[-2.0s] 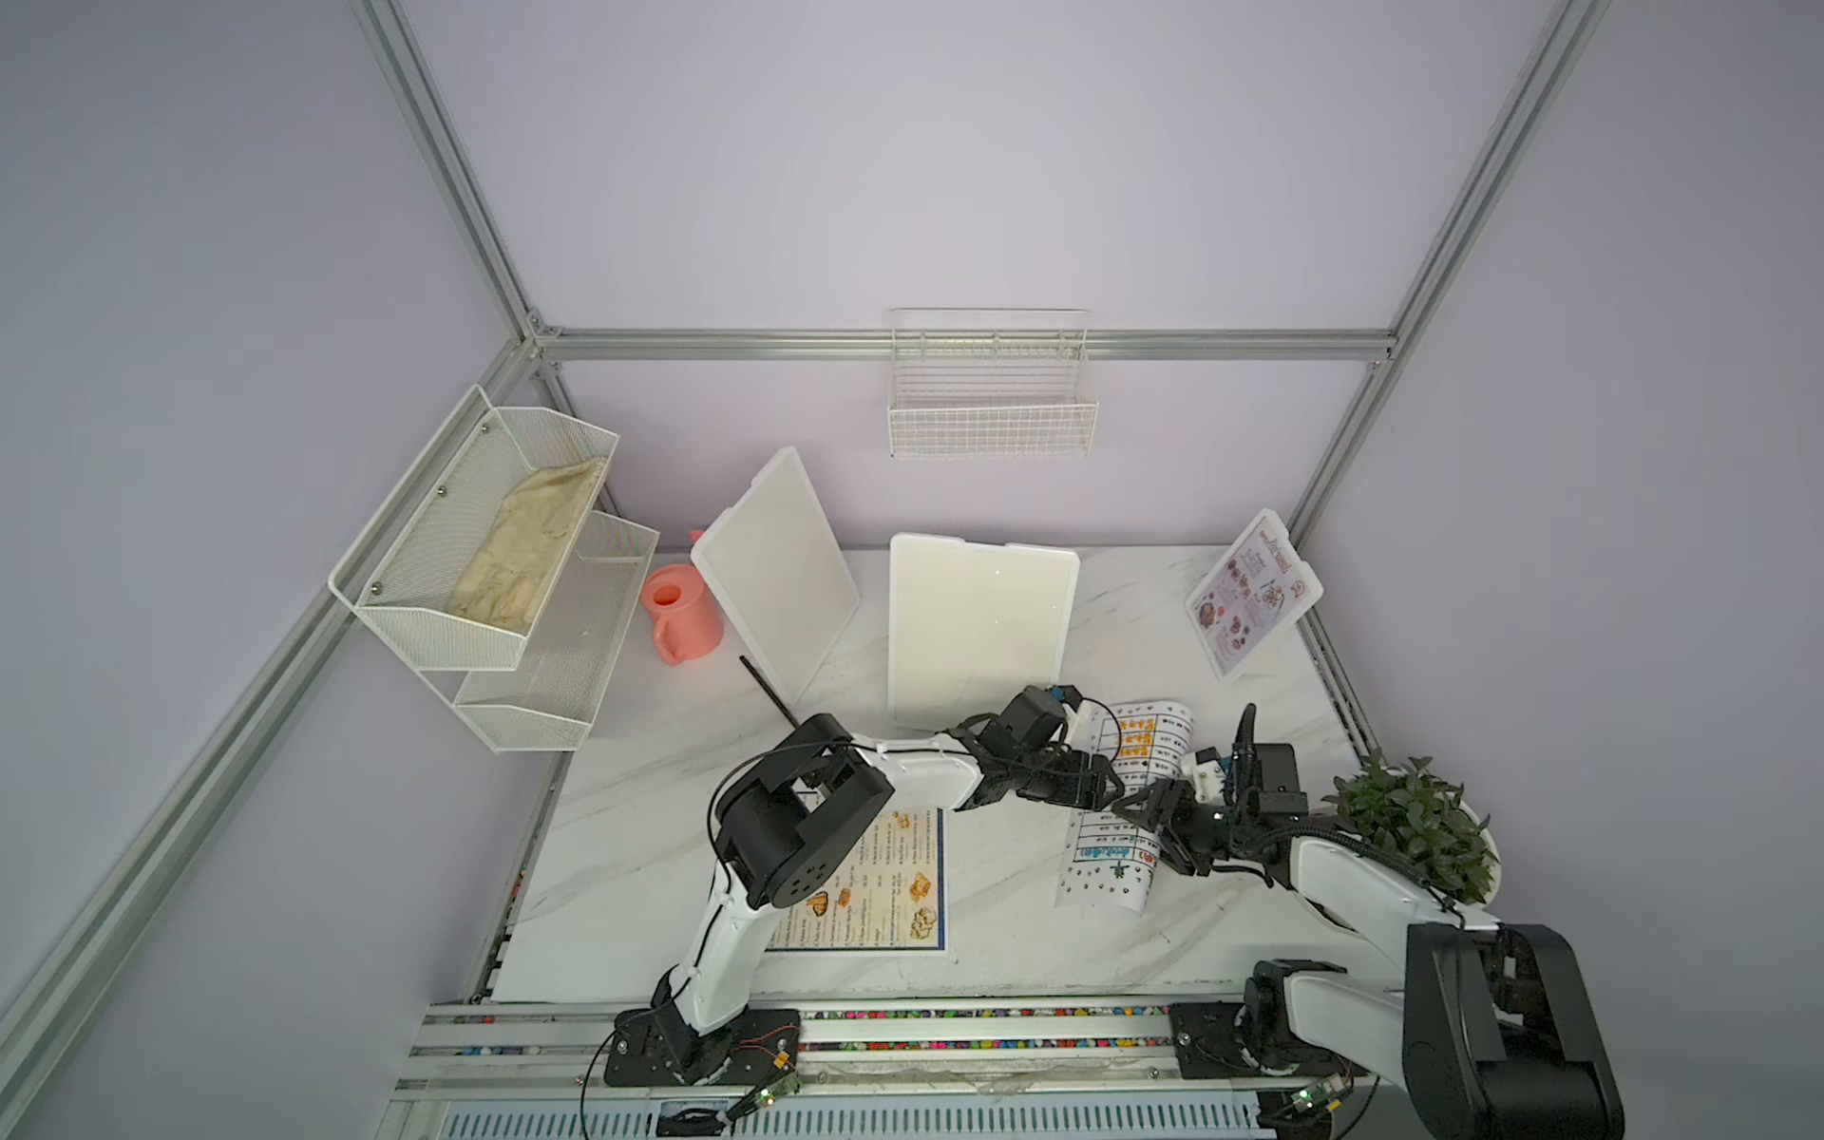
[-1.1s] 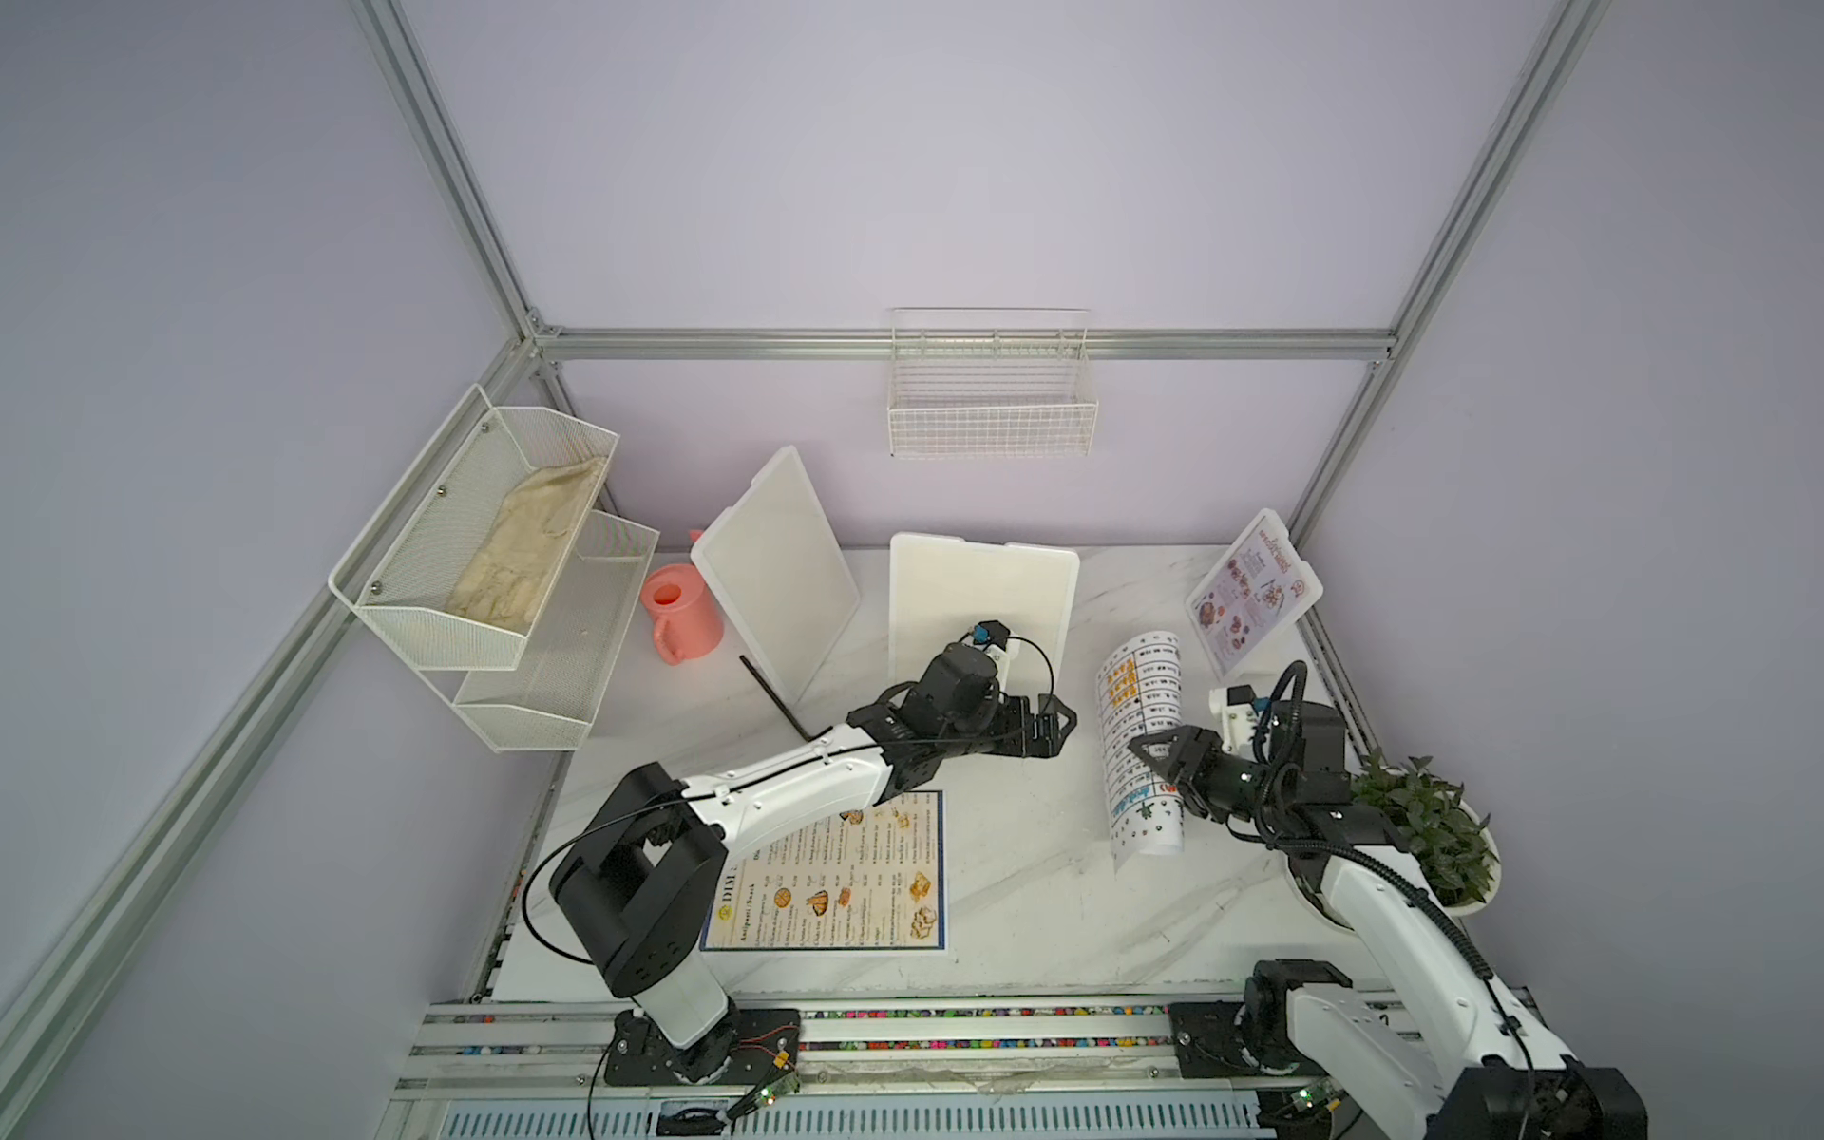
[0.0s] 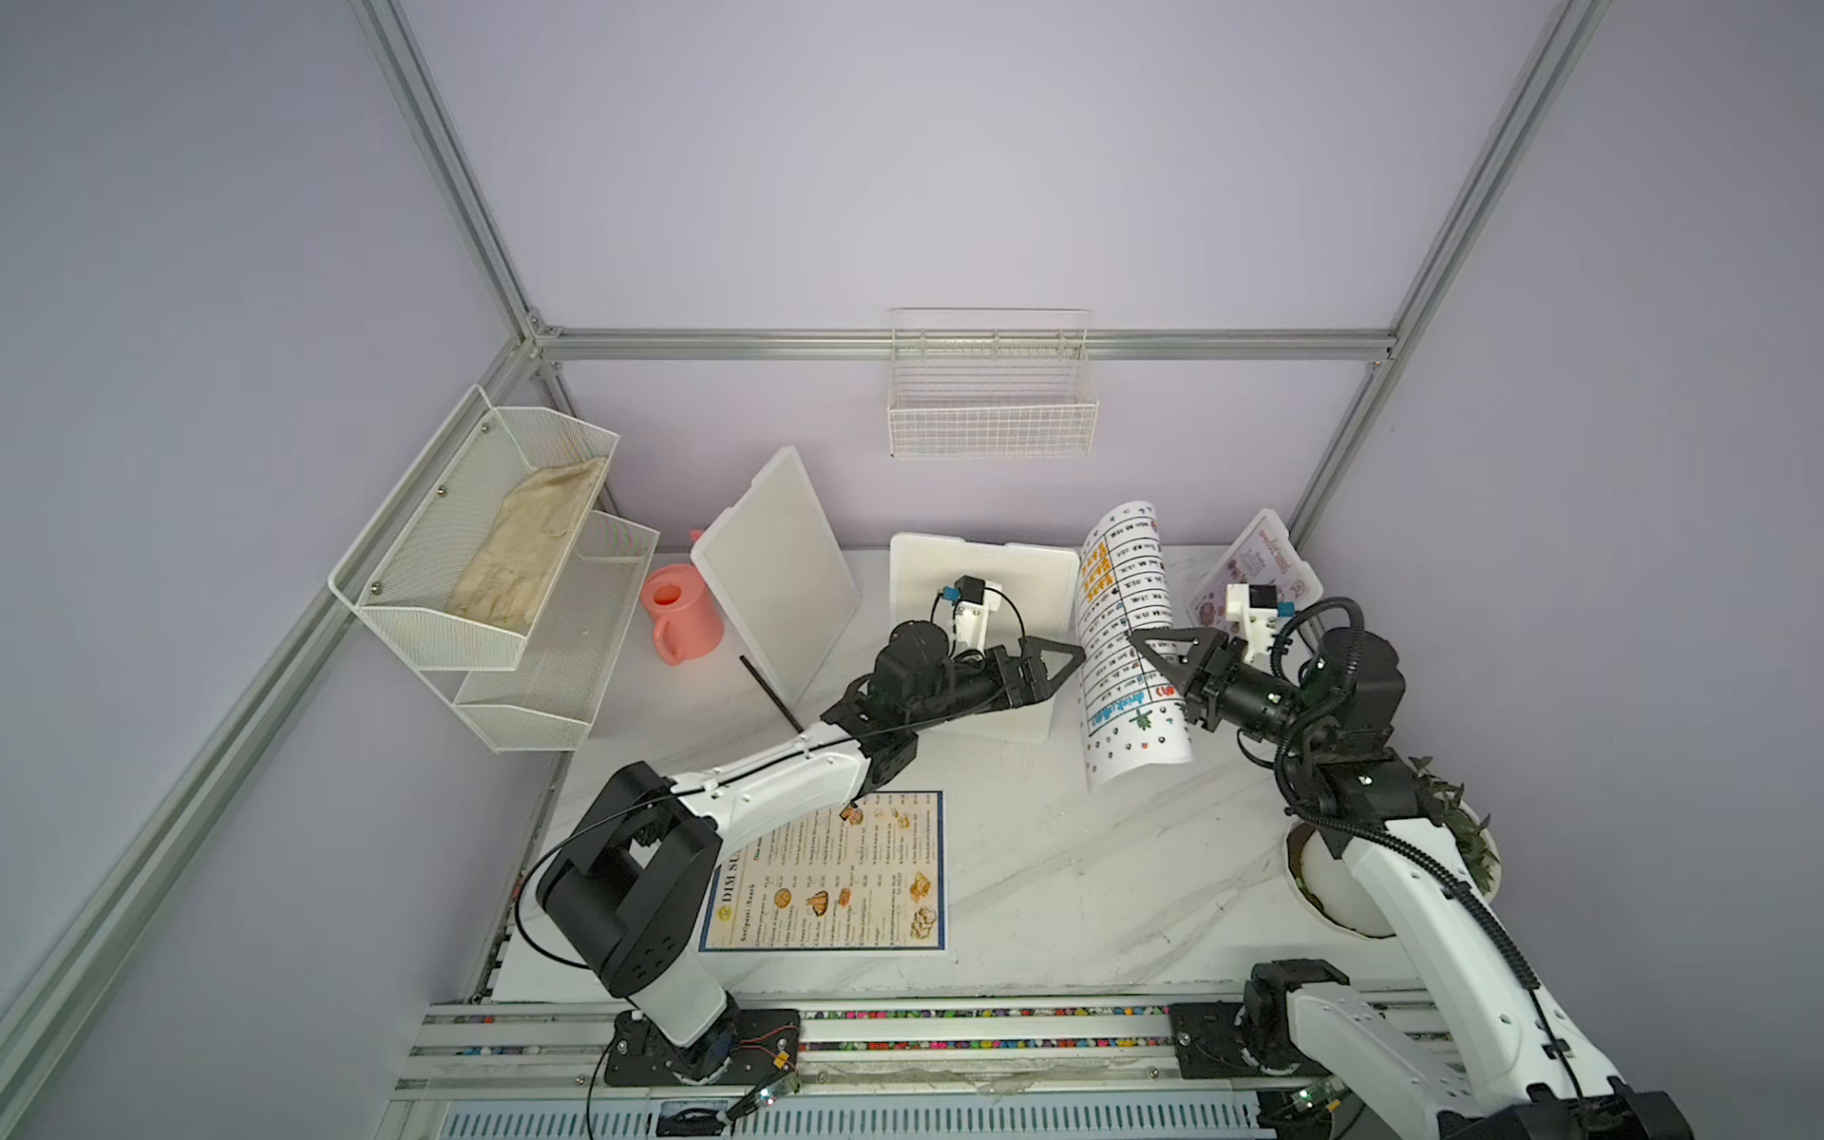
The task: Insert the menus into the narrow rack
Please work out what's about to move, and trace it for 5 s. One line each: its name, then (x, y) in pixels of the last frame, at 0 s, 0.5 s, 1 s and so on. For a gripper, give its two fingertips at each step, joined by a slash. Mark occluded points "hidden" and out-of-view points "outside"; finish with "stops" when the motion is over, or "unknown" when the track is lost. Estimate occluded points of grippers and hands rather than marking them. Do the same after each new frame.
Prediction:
white menu with colorful dots: (1131, 644) (1123, 644) (1131, 640) (1138, 635) (1143, 642) (1149, 657) (1155, 672) (1160, 679) (1166, 681) (1165, 684) (1144, 681)
robot's left gripper: (1040, 667)/(1082, 656) (1063, 647)/(1091, 631) (1072, 652)/(1098, 633) (1091, 646)/(1112, 626) (1108, 638)/(1125, 618) (1109, 637)/(1125, 618) (1109, 637)/(1124, 620) (1109, 636)/(1122, 620) (1112, 635)/(1120, 624) (1112, 650)/(1119, 645) (1099, 645)/(1101, 645)
robot's right gripper: (1135, 636)/(1137, 657) (1130, 635)/(1131, 657) (1143, 632)/(1143, 652) (1146, 630)/(1145, 651) (1164, 640)/(1164, 661) (1174, 667)/(1181, 691) (1187, 680)/(1201, 705) (1192, 693)/(1209, 719) (1191, 693)/(1209, 718) (1189, 693)/(1209, 718) (1189, 679)/(1224, 715)

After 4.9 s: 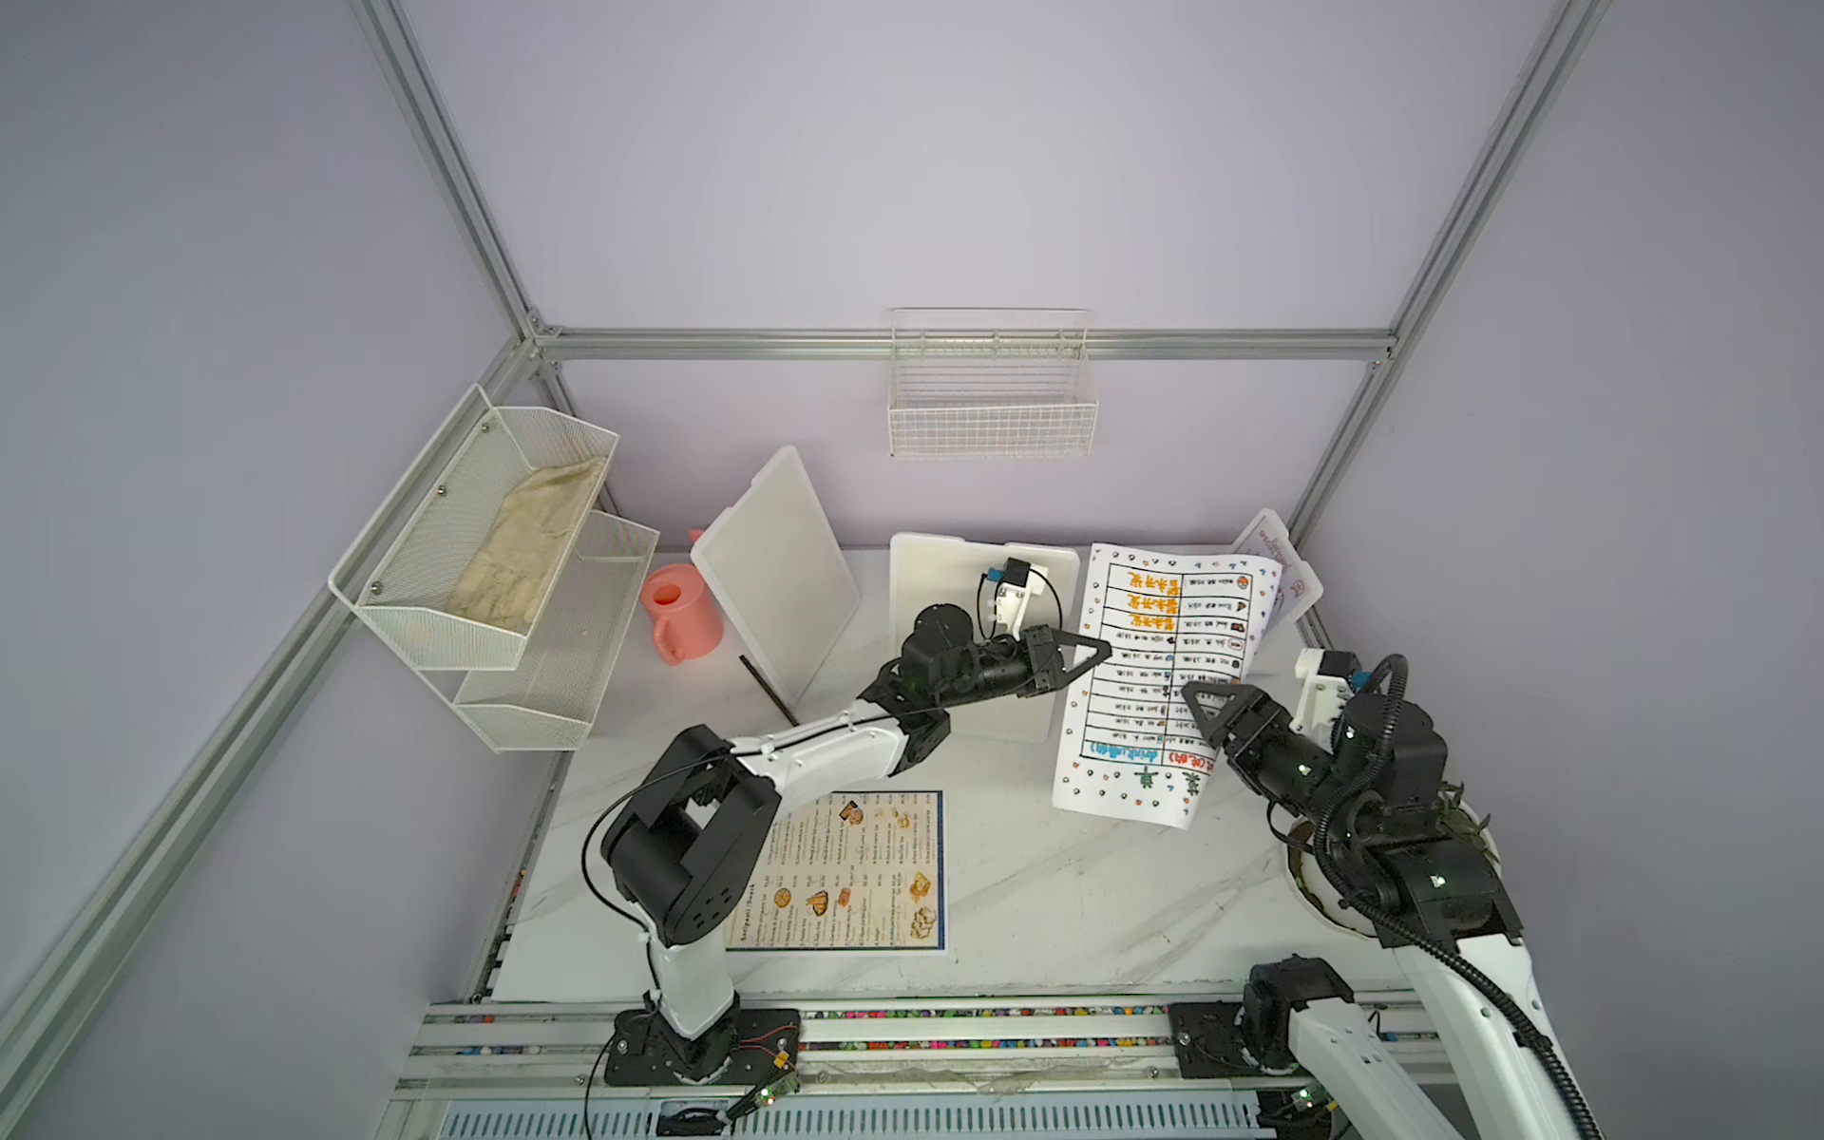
white menu with colorful dots: (1160, 684) (1079, 668) (999, 651) (936, 638) (943, 635) (949, 633) (952, 633) (954, 630) (976, 627) (997, 574) (1014, 547)
robot's left gripper: (1108, 650)/(1110, 650) (1065, 607)/(1069, 609) (987, 617)/(990, 621) (966, 626)/(969, 631) (972, 636)/(975, 640) (964, 619)/(966, 623) (961, 617)/(963, 621) (961, 613)/(964, 618) (955, 594)/(965, 611) (853, 501)/(936, 549) (827, 586)/(903, 574)
robot's right gripper: (1188, 688)/(1214, 718) (1211, 638)/(1268, 668) (1120, 607)/(1163, 596) (1080, 586)/(1090, 540) (1045, 600)/(1044, 552) (1040, 608)/(1034, 573) (1038, 603)/(1034, 576) (1041, 596)/(1038, 579) (1044, 590)/(1044, 588) (1058, 542)/(1059, 541) (1116, 523)/(1117, 524)

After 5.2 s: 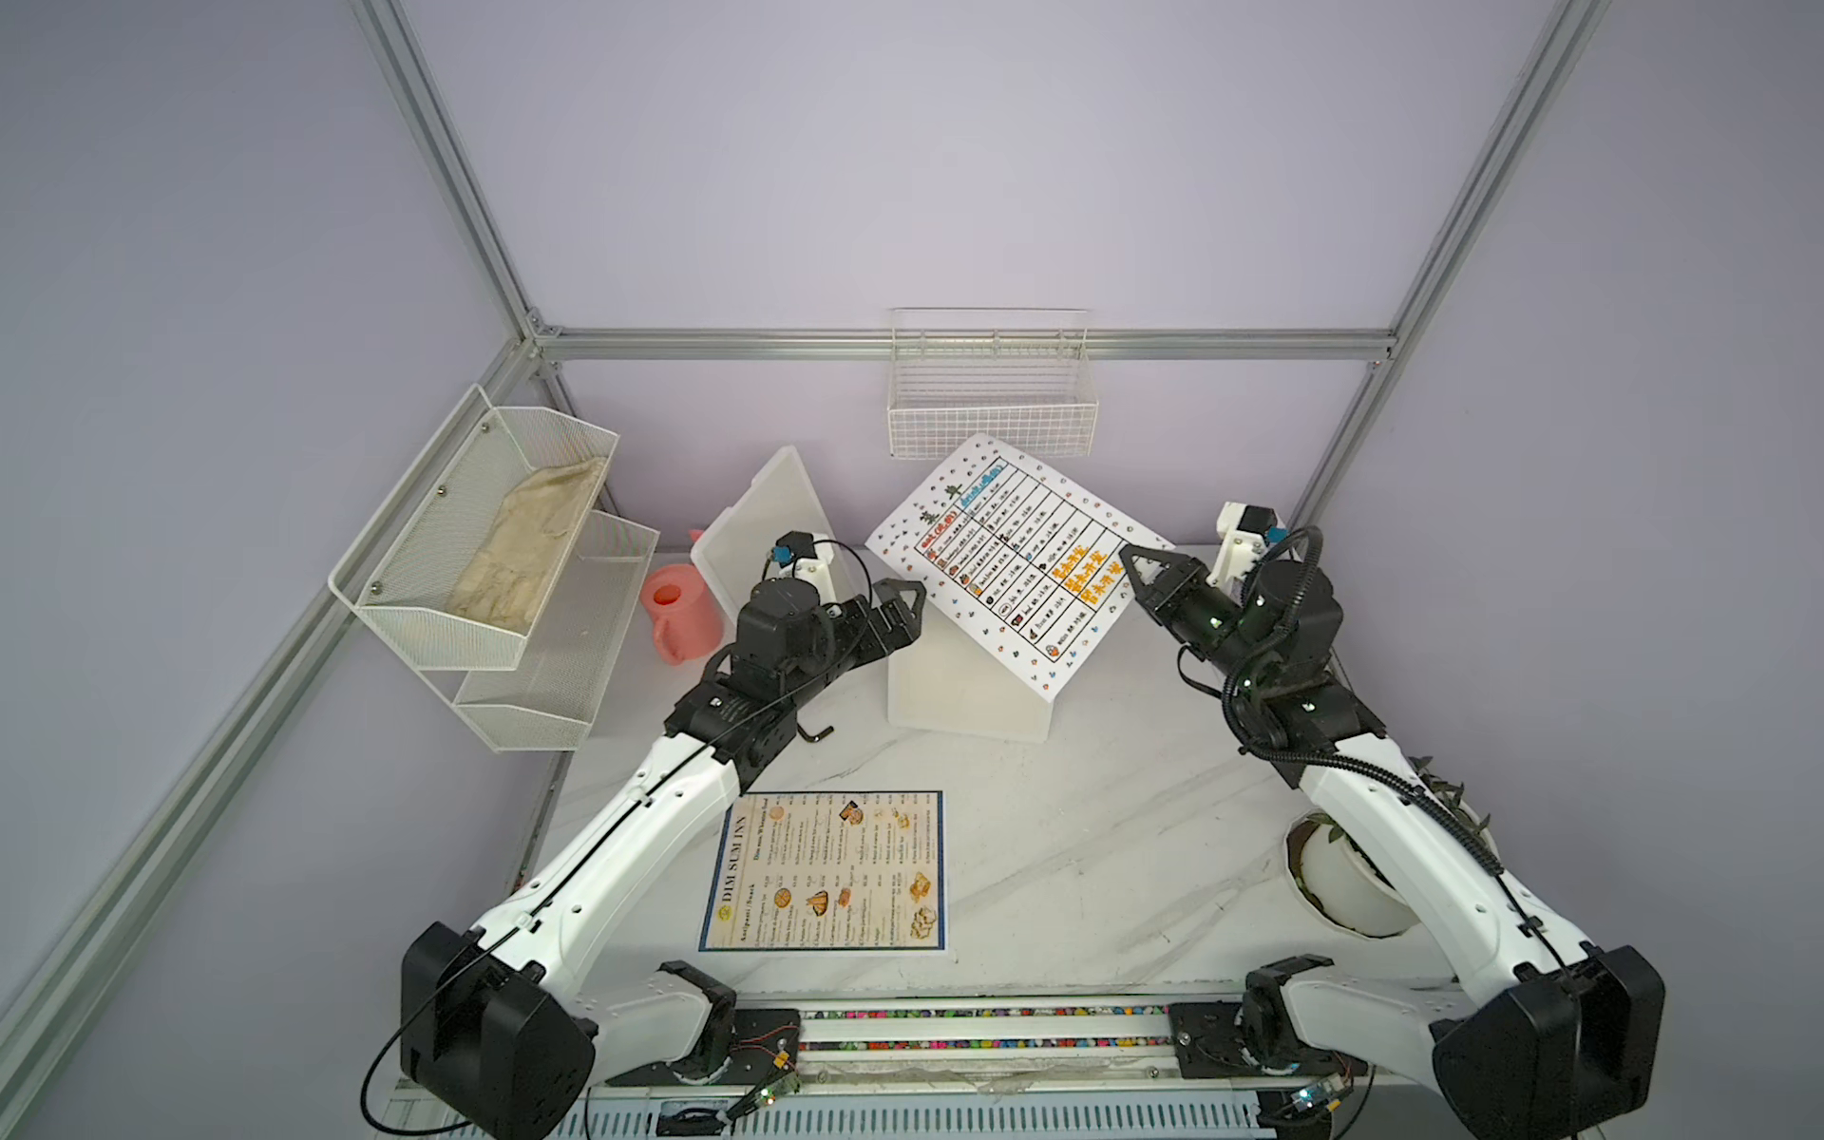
white menu with colorful dots: (1017, 561) (1017, 573) (1017, 576) (1020, 590) (1008, 603) (996, 617) (983, 630) (943, 591) (886, 569) (893, 571) (941, 589)
robot's left gripper: (862, 614)/(922, 588) (907, 596)/(945, 560) (935, 616)/(967, 581) (956, 613)/(975, 589) (962, 600)/(970, 589) (960, 609)/(962, 607) (937, 618)/(940, 617) (926, 582)/(930, 584) (890, 553)/(894, 556) (895, 556)/(899, 560) (940, 590)/(943, 594)
robot's right gripper: (1125, 549)/(1126, 550) (1128, 574)/(1129, 576) (1127, 574)/(1127, 576) (1132, 589)/(1132, 590) (1130, 598)/(1130, 600) (1128, 596)/(1129, 604) (1102, 589)/(1131, 602) (1099, 590)/(1125, 585) (1079, 577)/(1100, 568) (1028, 603)/(1040, 583) (1032, 605)/(1032, 568)

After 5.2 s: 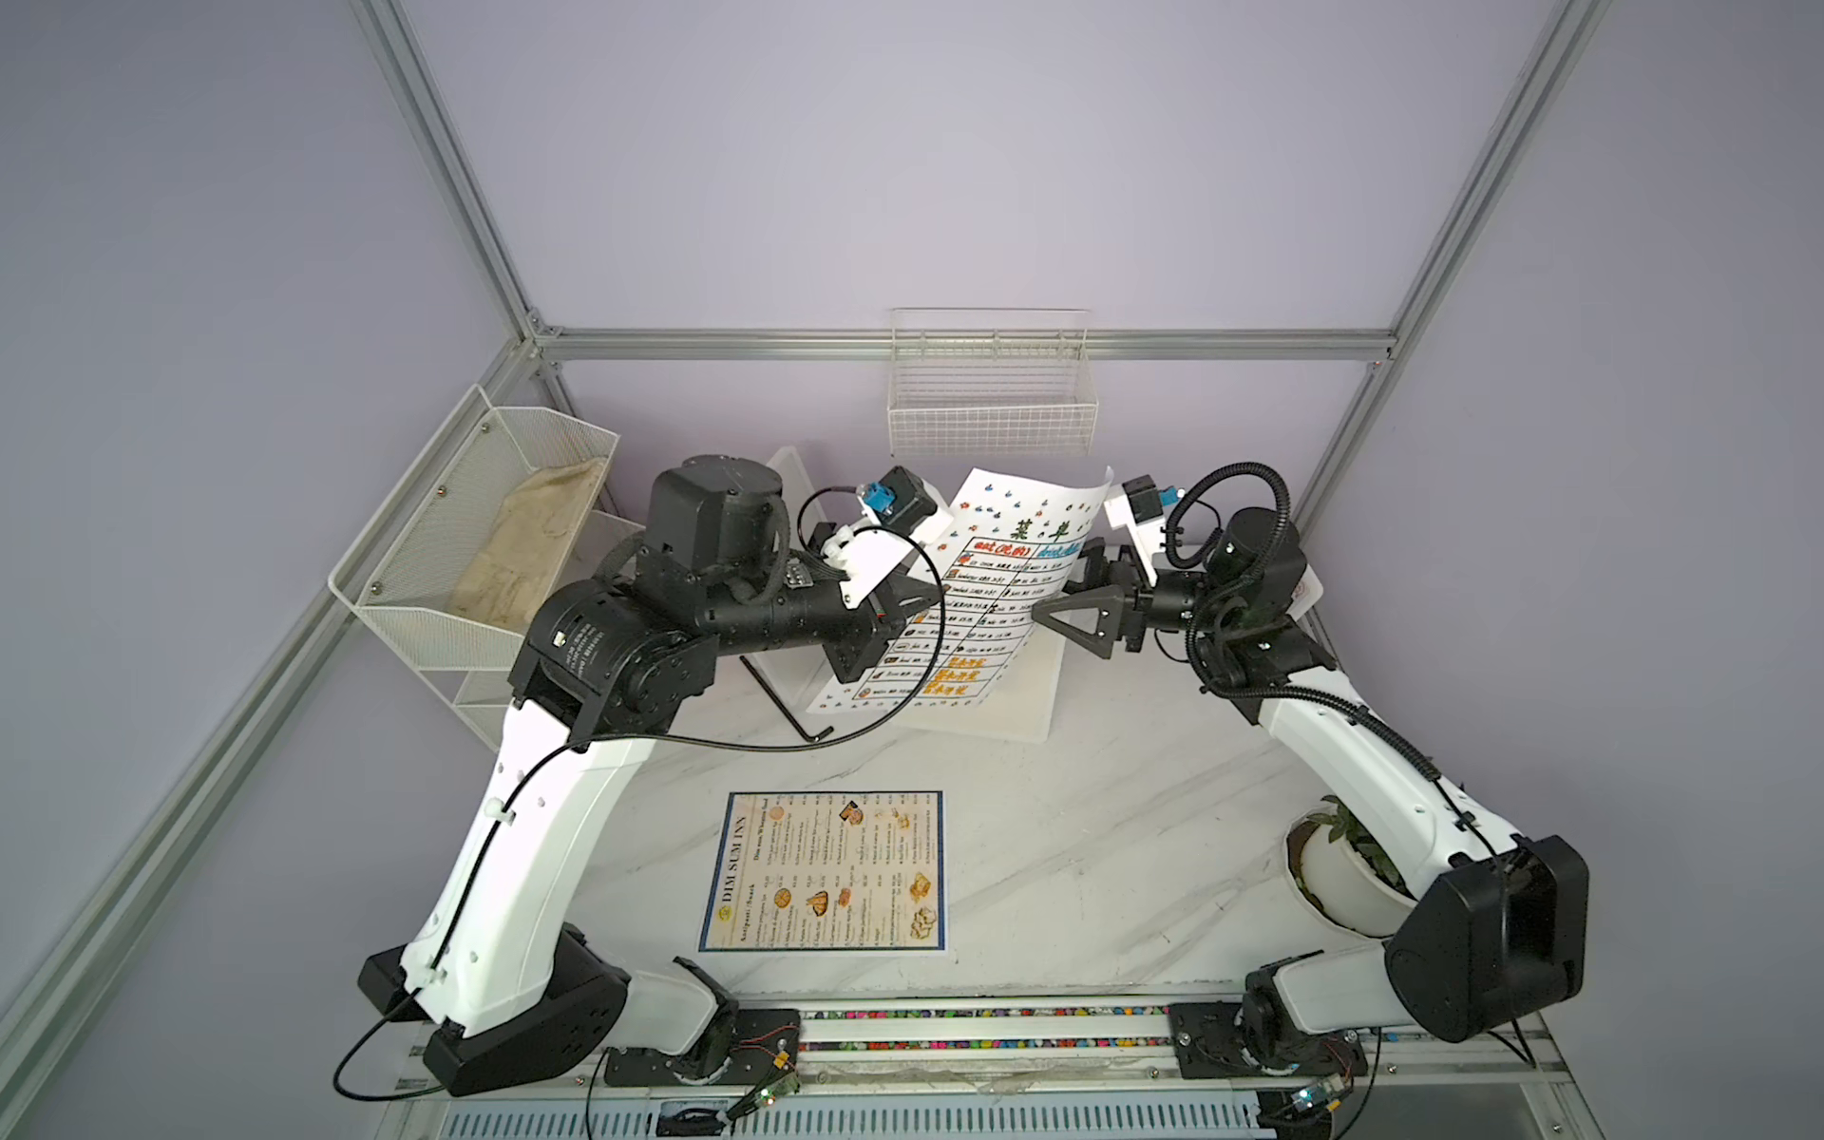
white menu with colorful dots: (961, 596) (967, 559) (974, 543) (983, 540) (986, 539) (989, 530) (991, 521) (995, 523) stops
robot's left gripper: (942, 592)/(945, 597) (922, 555)/(925, 560) (915, 532)/(919, 537) stops
robot's right gripper: (1035, 611)/(1030, 571) (1046, 603)/(1034, 561) (1055, 584)/(1049, 553) (1055, 567)/(1052, 546) (1059, 558)/(1057, 539) (1055, 561)/(1052, 542) (1053, 565)/(1050, 551) stops

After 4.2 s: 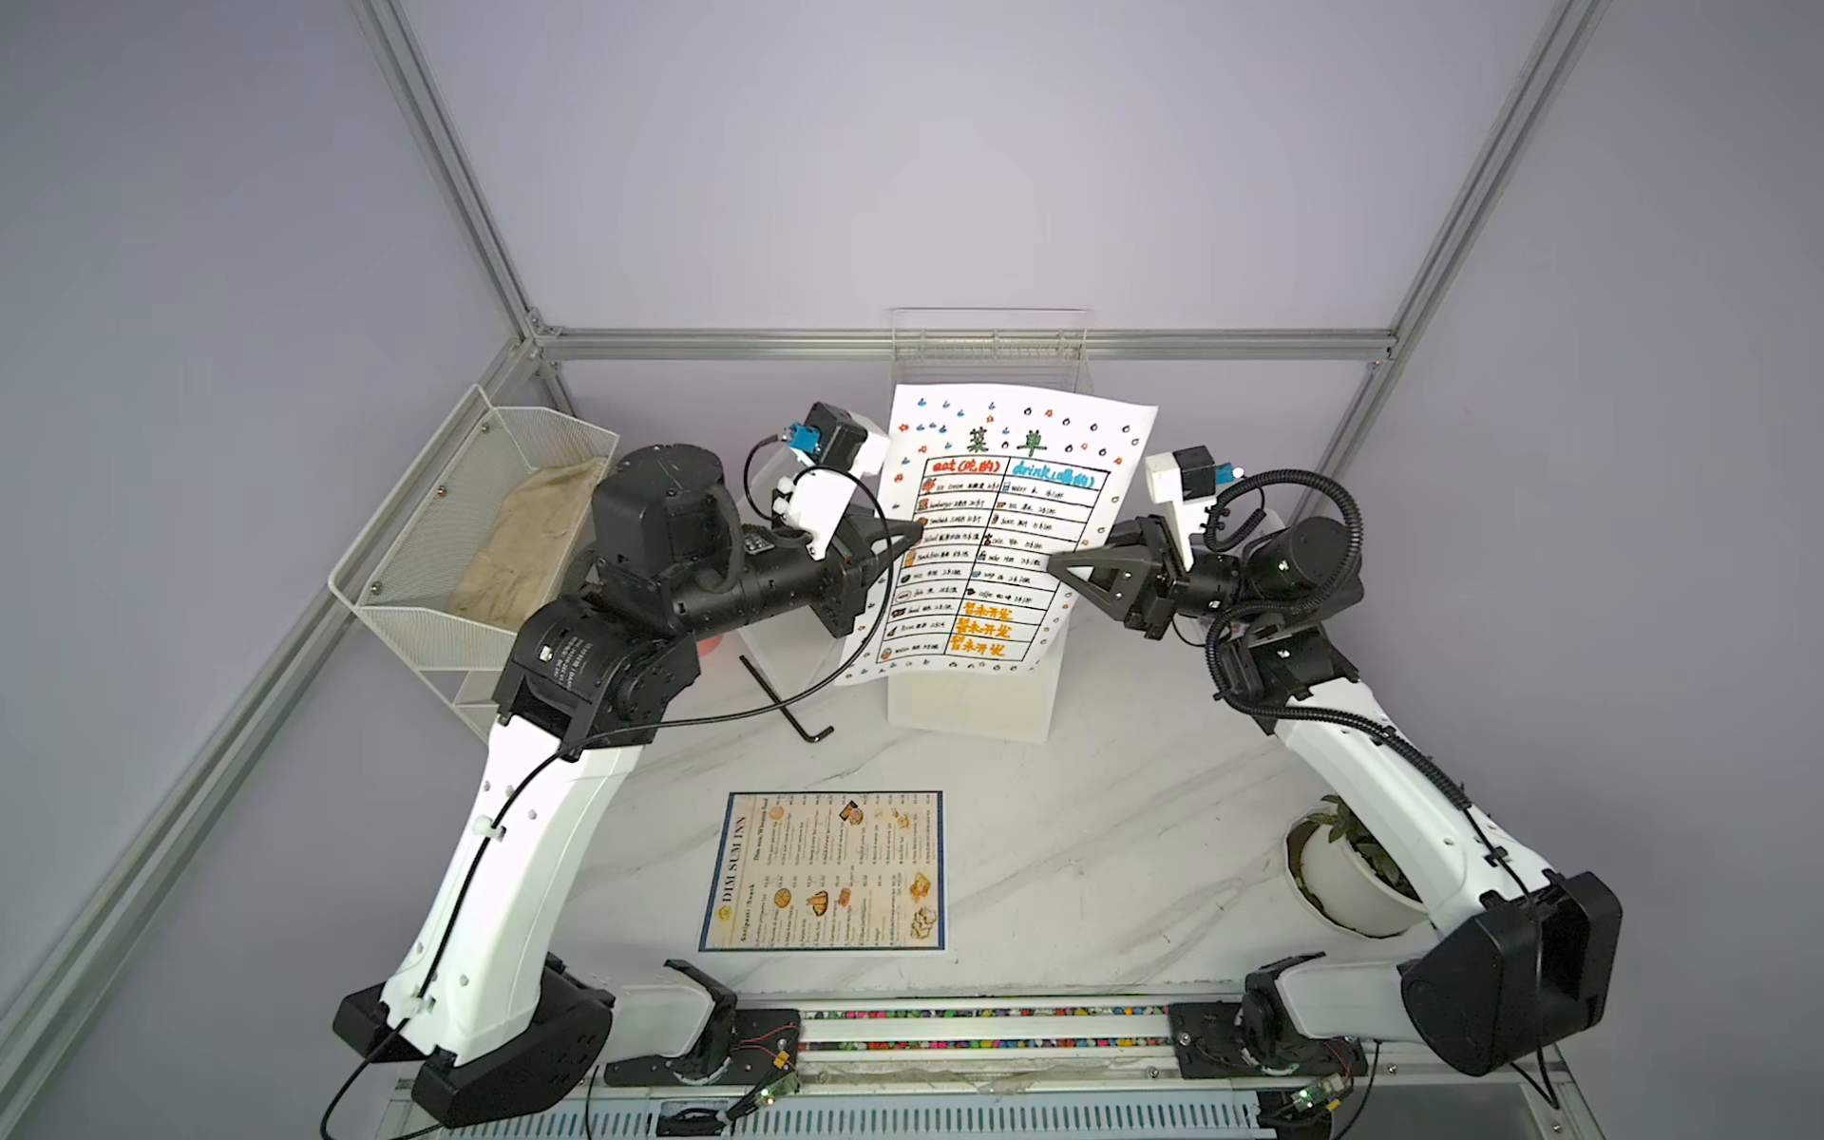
white menu with colorful dots: (995, 530) (1002, 526) (1010, 521) (1020, 494) (1033, 441) (1041, 439) (1034, 425) (1027, 404) (1035, 378) (1015, 391) (1000, 376)
robot's left gripper: (919, 527)/(922, 531) (921, 529)/(925, 533) (918, 525)/(926, 534) (908, 512)/(938, 540) (881, 490)/(902, 508) (882, 481)/(899, 497) (875, 482)/(892, 496) (868, 480)/(885, 492) (870, 474)/(886, 486) (880, 474)/(893, 480) (883, 468)/(895, 472)
robot's right gripper: (1052, 562)/(1050, 549) (1048, 568)/(1047, 561) (1051, 565)/(1051, 562) (1061, 543)/(1061, 541) (1075, 503)/(1075, 501) (1071, 474)/(1071, 473) (1071, 470)/(1071, 469) (1074, 466)/(1074, 466) (1083, 453)/(1083, 452) (1059, 453)/(1060, 452) (1049, 440)/(1049, 439)

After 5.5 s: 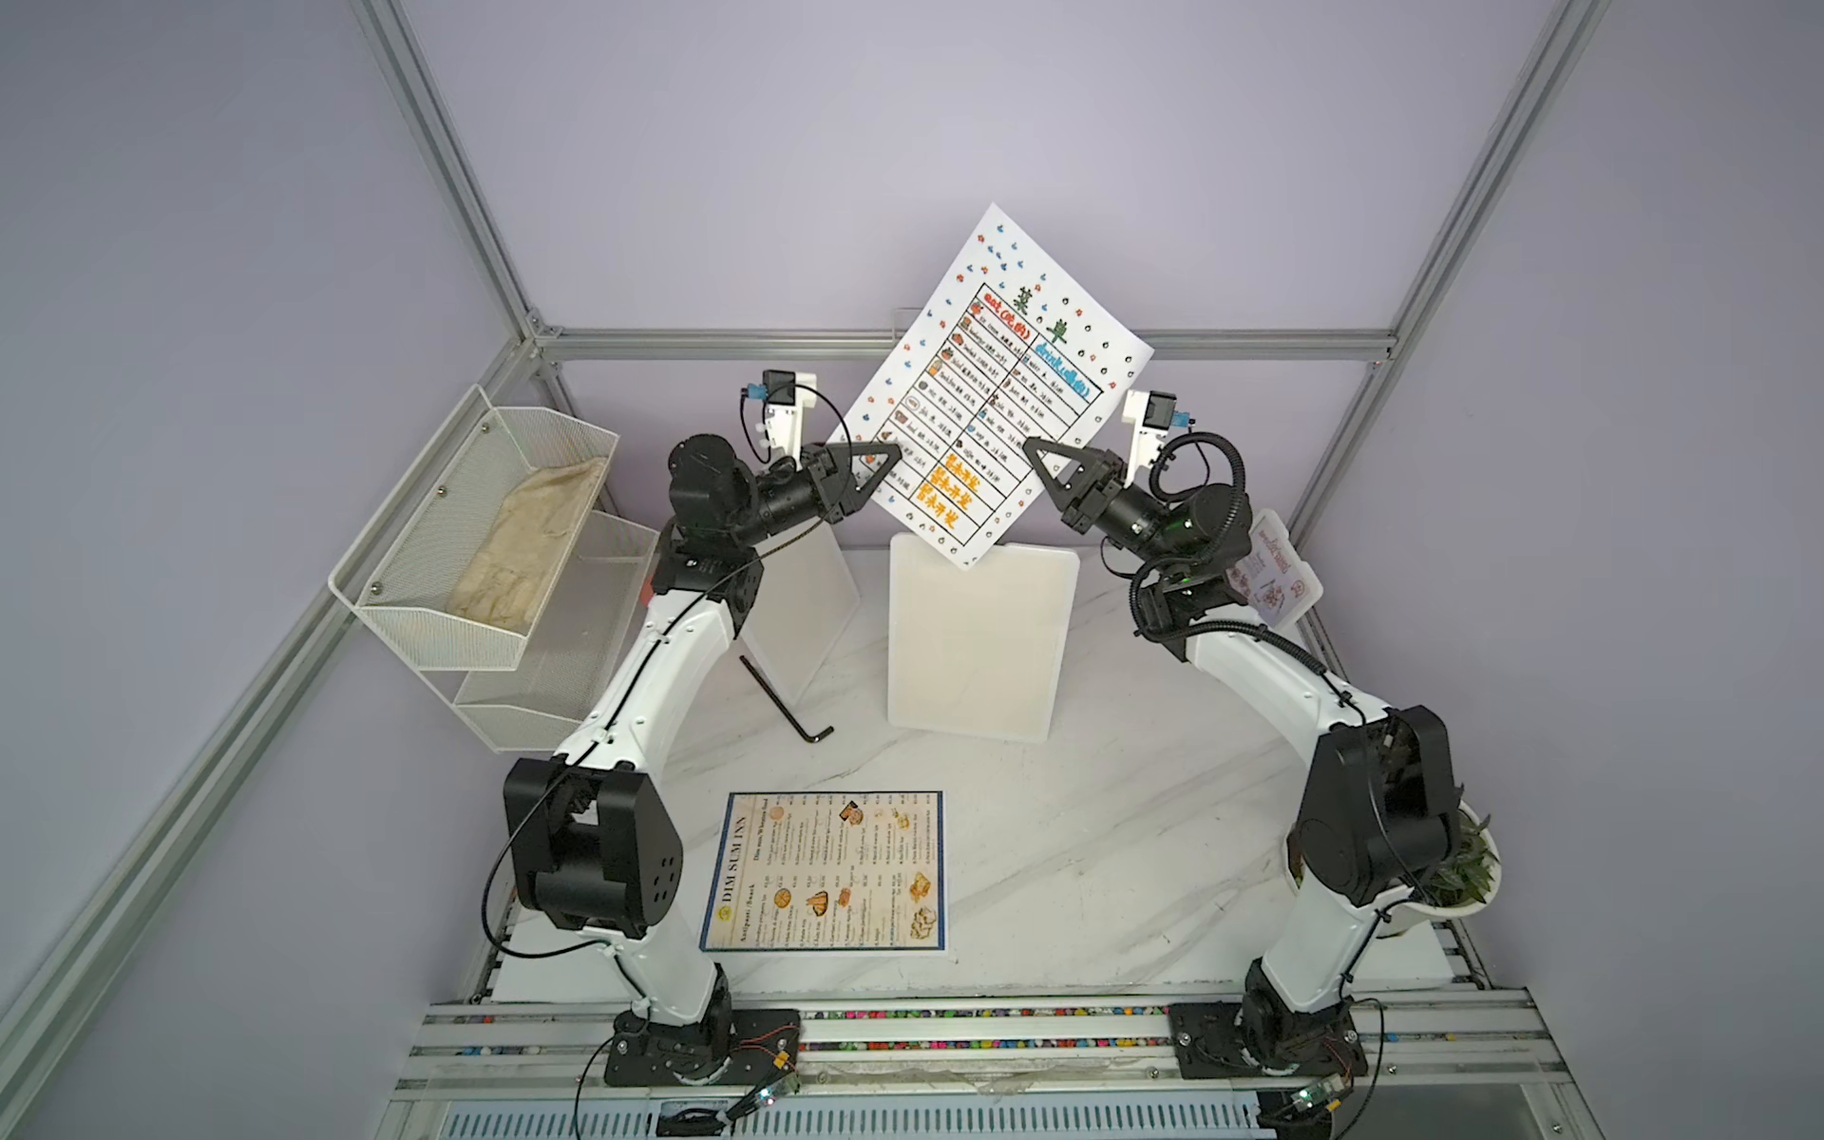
white menu with colorful dots: (986, 388) (1009, 375) (1012, 378) (1012, 377) (1012, 380) (1016, 380) (1020, 384) (1018, 395) stops

